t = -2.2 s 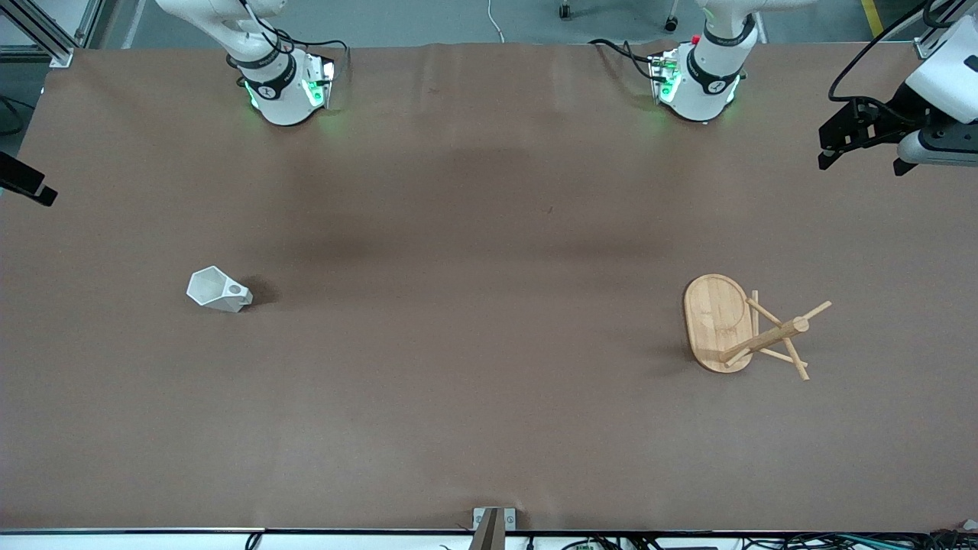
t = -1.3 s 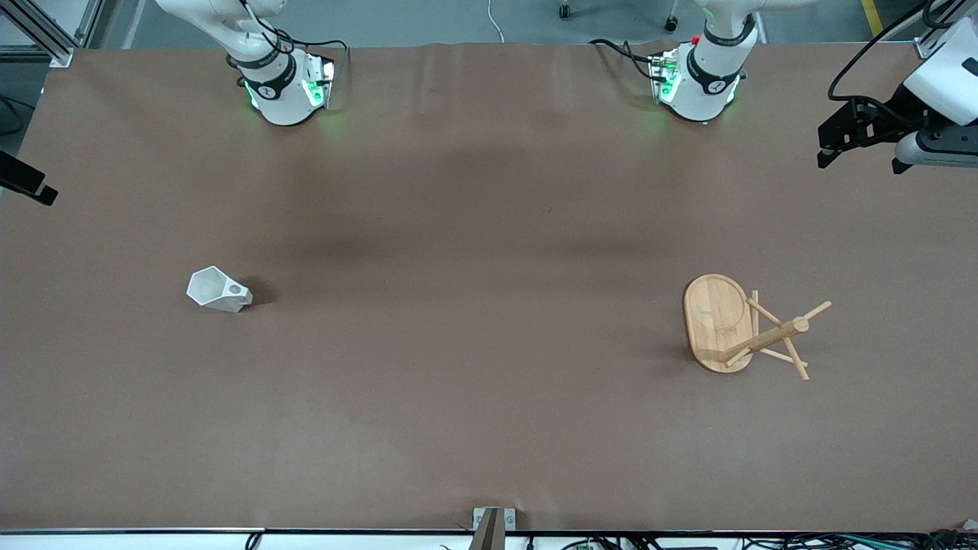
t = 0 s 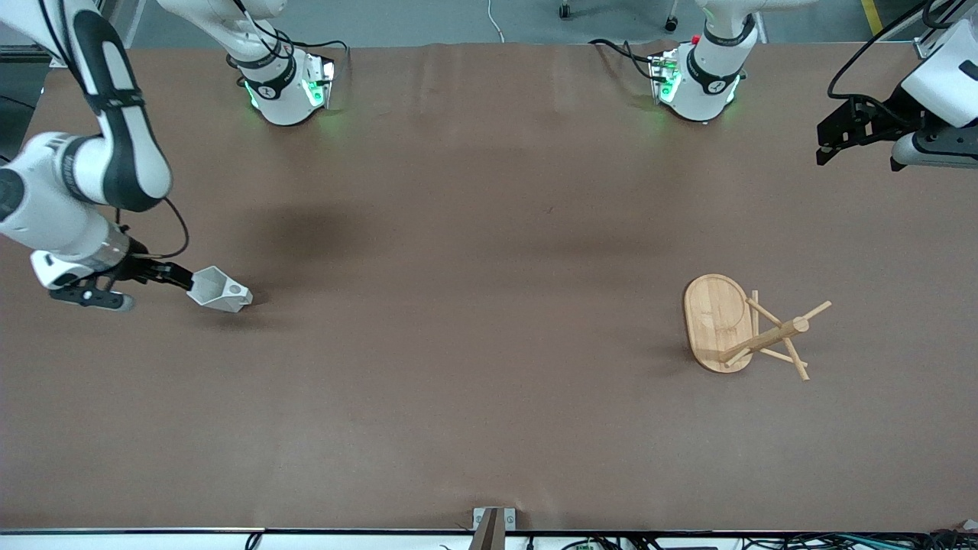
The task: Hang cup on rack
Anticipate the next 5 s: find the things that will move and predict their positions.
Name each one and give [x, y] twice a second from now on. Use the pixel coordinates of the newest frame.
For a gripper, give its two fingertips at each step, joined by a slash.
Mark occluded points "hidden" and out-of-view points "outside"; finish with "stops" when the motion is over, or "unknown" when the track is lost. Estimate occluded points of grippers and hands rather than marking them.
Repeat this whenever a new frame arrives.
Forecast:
white faceted cup: [218, 289] [218, 289] [218, 289] [218, 289] [248, 285] [343, 263] [429, 227] [465, 208] [477, 201] [485, 193] [489, 184]
robot's left gripper: [821, 160]/[889, 165] [821, 159]/[889, 165] [825, 155]/[893, 162] [825, 152]/[893, 157] [820, 148]/[887, 154] [812, 147]/[879, 155] [716, 138]/[774, 160] [583, 82]/[632, 124] [526, 118]/[564, 171] [505, 138]/[529, 194] [500, 153]/[522, 208]
robot's right gripper: [146, 280]/[187, 286] [175, 287]/[205, 292] [194, 288]/[206, 291] [202, 285]/[204, 286] [209, 288]/[211, 288] [340, 272]/[341, 272] [423, 236]/[424, 235] [462, 213]/[463, 212] [469, 213]/[470, 212] [478, 203]/[479, 202] [486, 191]/[487, 190]

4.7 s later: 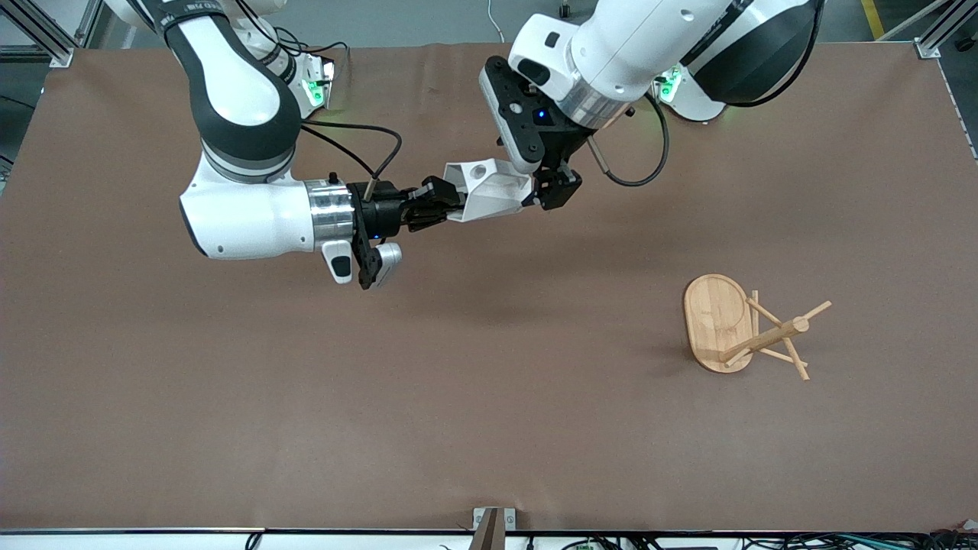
white faceted cup: [487, 189] [490, 182] [492, 180] [493, 179] [497, 187] [498, 198] [525, 236] [583, 274] [625, 294] [647, 299] [681, 282]
robot's left gripper: [503, 146]/[526, 202] [501, 154]/[522, 209] [502, 155]/[522, 210] [503, 159]/[519, 201] [509, 166]/[525, 207] [511, 170]/[529, 211] [524, 200]/[555, 231] [571, 241]/[608, 261] [628, 260]/[666, 275] [637, 268]/[672, 282] [676, 253]/[711, 266]
robot's right gripper: [480, 200]/[481, 199] [486, 190]/[488, 189] [488, 189]/[489, 188] [489, 190]/[490, 189] [479, 187]/[491, 176] [382, 249]/[411, 237] [205, 295]/[249, 297] [40, 271]/[99, 283] outside/[46, 204] [12, 194]/[72, 207] [16, 193]/[76, 205]

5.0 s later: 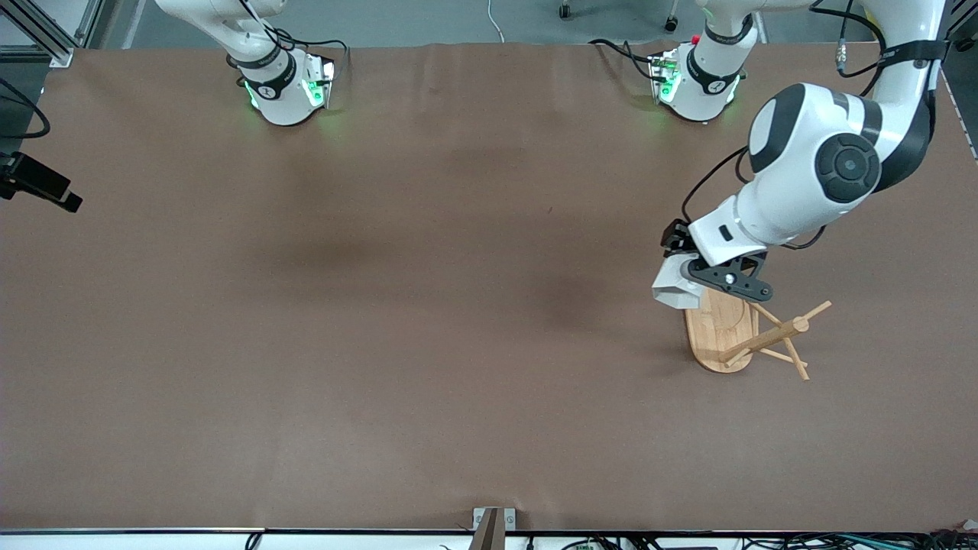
white faceted cup: [680, 281] [693, 292] [707, 302] [715, 311] [715, 316] [720, 319] [729, 323] [734, 325] [743, 329] stops
robot's left gripper: [671, 252]/[707, 265] [689, 268]/[724, 284] [701, 278]/[735, 293] [708, 283]/[743, 299] [701, 287]/[735, 302] [706, 290]/[740, 304] [715, 294]/[749, 308] [718, 296]/[752, 309] [726, 297]/[763, 310] [725, 292]/[770, 308] [756, 242]/[809, 258]

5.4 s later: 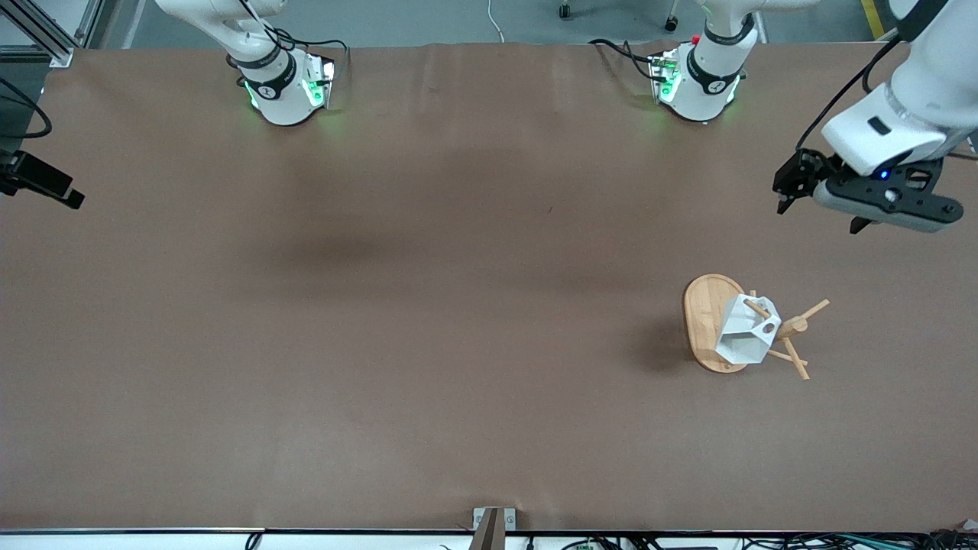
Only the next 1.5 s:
robot's left gripper: [783, 210]/[849, 228] [804, 173]/[874, 186] [812, 156]/[880, 167] [808, 165]/[874, 176]

